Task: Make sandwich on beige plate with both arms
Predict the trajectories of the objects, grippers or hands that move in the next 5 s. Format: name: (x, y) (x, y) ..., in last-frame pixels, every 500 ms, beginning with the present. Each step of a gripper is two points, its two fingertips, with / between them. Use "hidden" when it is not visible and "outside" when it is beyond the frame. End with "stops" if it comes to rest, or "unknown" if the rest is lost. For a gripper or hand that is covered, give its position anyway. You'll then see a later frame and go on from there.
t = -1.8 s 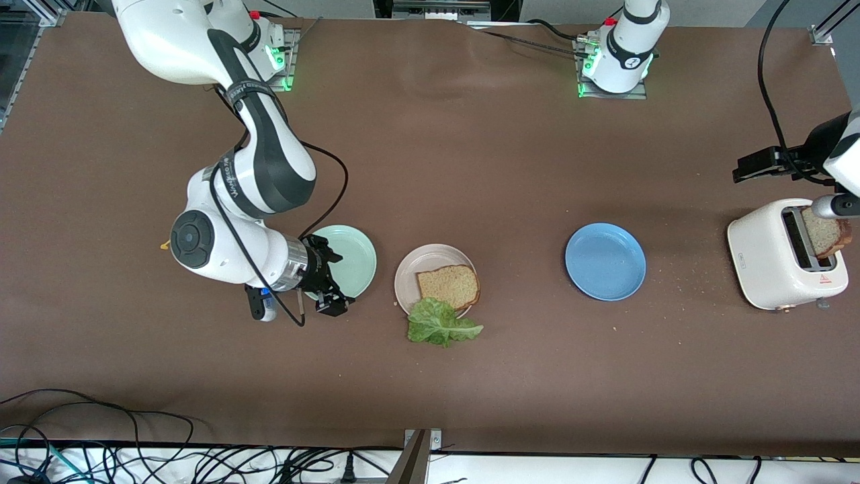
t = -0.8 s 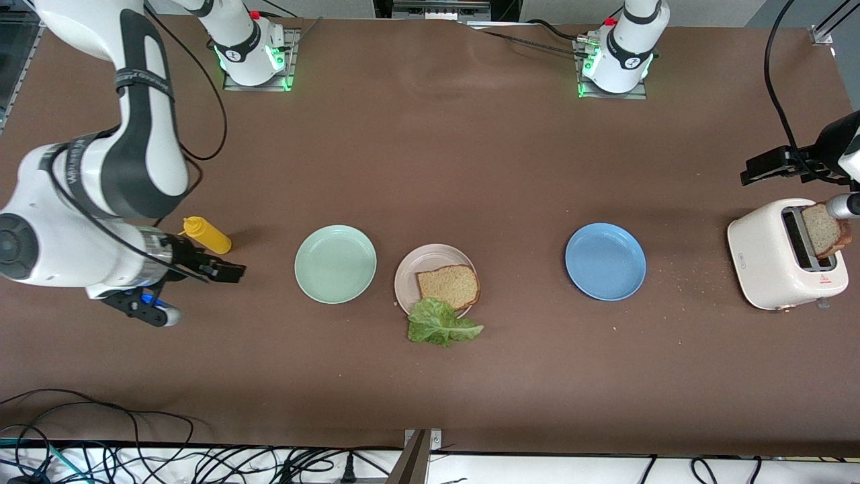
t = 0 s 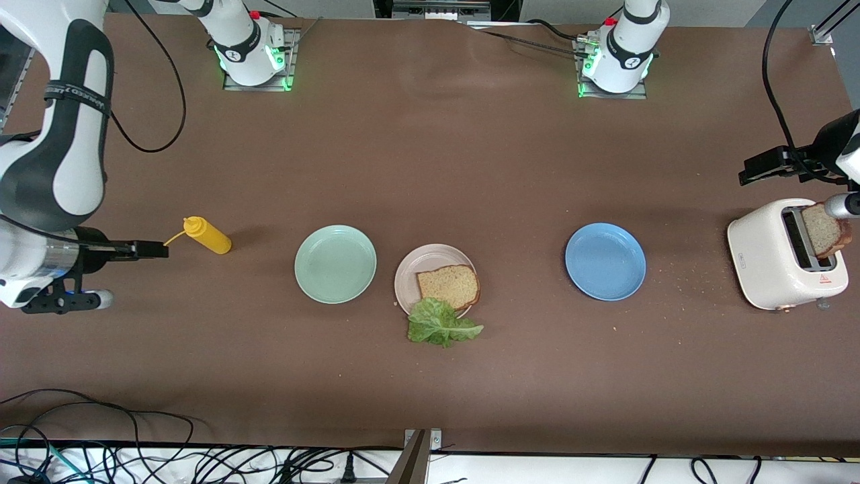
yellow mustard bottle: (206, 235) (206, 235) (206, 235) (206, 235) (206, 235) (206, 235) (208, 234) (208, 234) (209, 240) (216, 262) (239, 281)
robot's left gripper: (742, 179)/(797, 176) (743, 179)/(798, 174) (757, 180)/(814, 172) (782, 204)/(837, 194) (810, 225)/outside (827, 232)/outside (833, 233)/outside (839, 240)/outside (843, 239)/outside (828, 240)/outside (820, 242)/outside
robot's right gripper: (121, 255)/(163, 252) (101, 248)/(136, 235) (105, 248)/(125, 221) (128, 255)/(137, 217) (173, 272)/(178, 235) (185, 271)/(190, 234) (198, 266)/(202, 231) (209, 262)/(212, 227) (220, 263)/(223, 233) (225, 270)/(228, 255) (250, 297)/(253, 282)

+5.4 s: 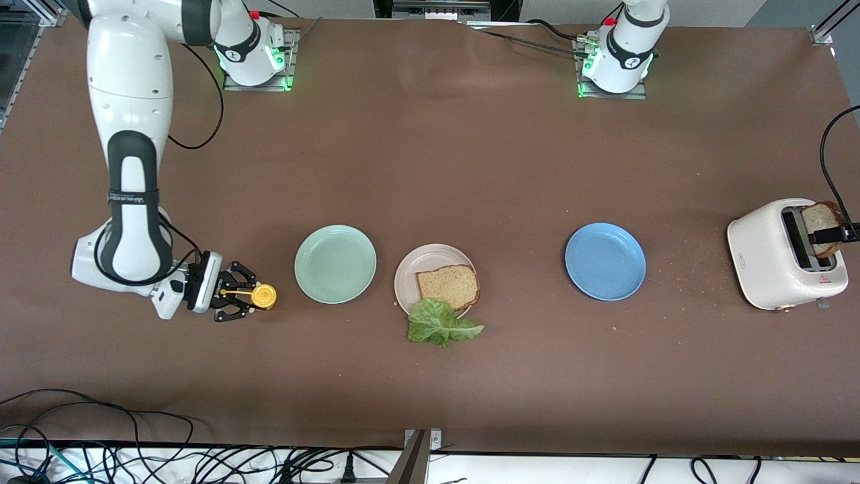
yellow mustard bottle: (262, 296) (297, 305) (330, 303) (357, 299) (368, 287) (375, 283) (378, 280) (377, 280) (368, 284) (350, 296) (332, 308)
toasted bread slice: (825, 231) (825, 231) (825, 231) (825, 231) (825, 231) (825, 231) (825, 231) (824, 231) (818, 230) (807, 231) (795, 231)
robot's left gripper: (813, 239)/(856, 234) (812, 238)/(856, 233) (812, 238)/(856, 233) (812, 238)/(856, 233) (812, 239)/(856, 234) (813, 238)/(856, 234) (813, 238)/(853, 234) (821, 237)/(835, 235) (826, 236)/(832, 236) (846, 226)/(850, 226) (836, 227)/(841, 227)
robot's right gripper: (265, 308)/(268, 293) (287, 311)/(292, 297) (305, 305)/(311, 292) (325, 297)/(332, 285) (342, 286)/(349, 277) (350, 285)/(356, 275) (354, 280)/(359, 271) (353, 280)/(357, 271) (346, 282)/(351, 273) (332, 289)/(339, 278) (304, 298)/(312, 286)

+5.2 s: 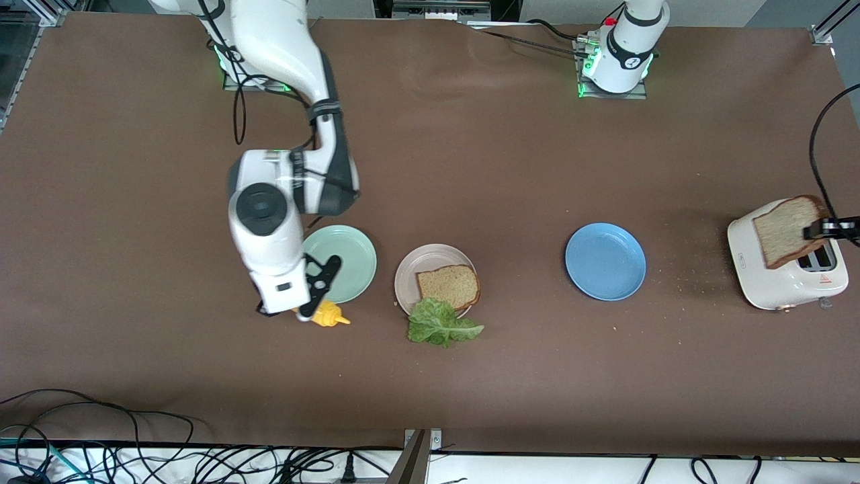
yellow mustard bottle: (324, 313) (257, 315) (209, 311) (202, 288) (189, 276) (187, 274) (191, 273) (199, 270) stops
toasted bread slice: (790, 231) (680, 246) (580, 261) (497, 291) (462, 301) (440, 301) (438, 299) stops
robot's left gripper: (804, 234)/(808, 234) (697, 252)/(700, 253) (597, 264)/(599, 265) (516, 295)/(517, 294) (477, 304)/(478, 304) (454, 304)/(456, 304) (450, 302)/(452, 301) (452, 298)/(458, 297) (462, 299)/(482, 298) (483, 307)/(506, 303) (522, 306)/(551, 301)
robot's right gripper: (282, 306)/(290, 293) (238, 312)/(245, 298) (211, 308)/(217, 294) (213, 289)/(217, 275) (204, 280)/(207, 266) (204, 278)/(206, 265) (206, 278)/(209, 265) (214, 278)/(216, 265) (217, 278)/(220, 265) (215, 282)/(219, 262) (207, 291)/(214, 257)

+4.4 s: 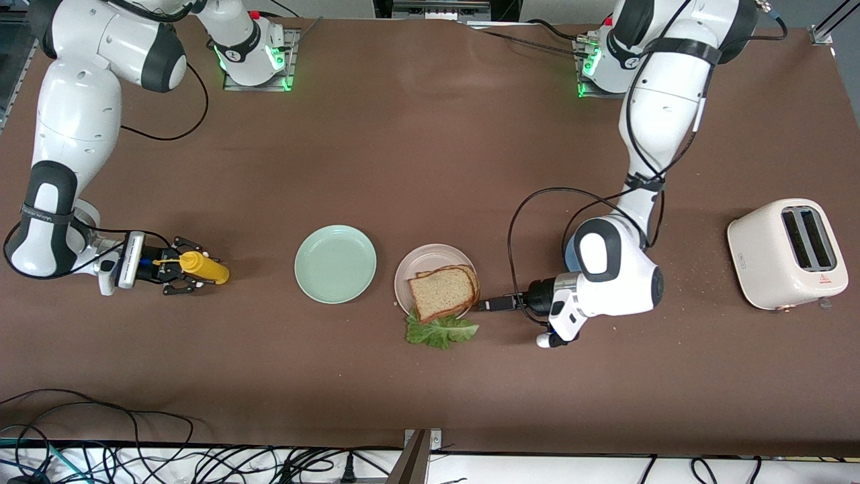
robot's left gripper: (478, 305)/(500, 302) (515, 307)/(543, 301) (581, 303)/(614, 298) (612, 285)/(652, 284) (637, 275)/(680, 273) (659, 251)/(704, 249) (660, 236)/(708, 234) (665, 225)/(711, 223) (658, 215)/(703, 213) (663, 194)/(708, 192) (680, 183)/(730, 182)
robot's right gripper: (215, 282)/(219, 262) (210, 288)/(217, 258) (181, 296)/(188, 260) (144, 293)/(153, 256) (104, 285)/(116, 248) (92, 263)/(113, 230) (110, 243)/(135, 223) (104, 220)/(139, 215) (91, 205)/(147, 208) (54, 221)/(107, 226) (38, 193)/(93, 198)

